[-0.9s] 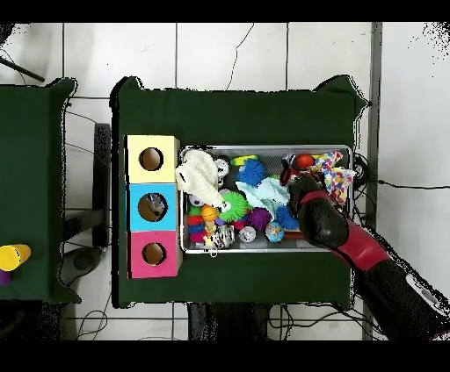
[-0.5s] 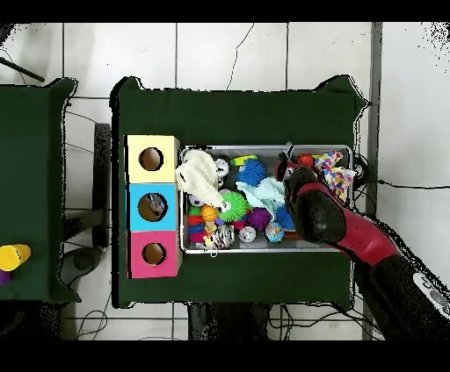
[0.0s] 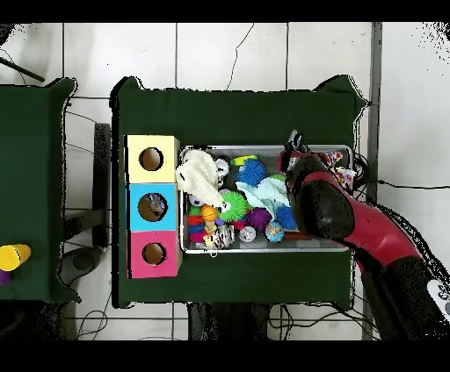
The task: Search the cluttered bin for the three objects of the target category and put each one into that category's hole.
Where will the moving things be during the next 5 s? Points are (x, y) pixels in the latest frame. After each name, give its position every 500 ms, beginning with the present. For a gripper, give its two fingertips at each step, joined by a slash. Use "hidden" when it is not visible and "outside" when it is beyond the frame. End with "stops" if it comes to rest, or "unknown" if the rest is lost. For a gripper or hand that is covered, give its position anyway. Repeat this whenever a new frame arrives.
gripper: (298, 143)/(302, 143) (318, 133)/(323, 133) (328, 124)/(332, 125) (297, 128)/(302, 128) (293, 134)/(297, 134) (294, 152)/(298, 152) (292, 155)/(297, 154) (285, 151)/(289, 150) (295, 148)/(300, 147) (296, 154)/(300, 153) (267, 158)/(271, 157)

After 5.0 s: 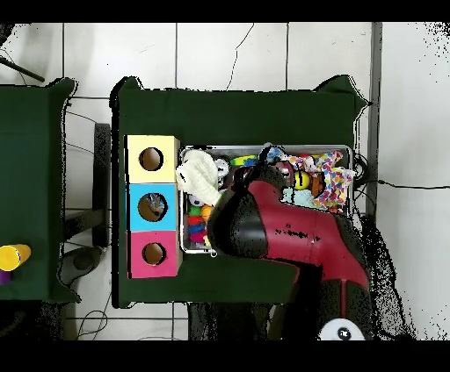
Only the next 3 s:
gripper: (269, 158)/(273, 157) (248, 161)/(252, 160) (240, 157)/(244, 156) (226, 153)/(230, 151) (217, 147)/(221, 146) (213, 148)/(217, 147) (206, 154)/(210, 153)

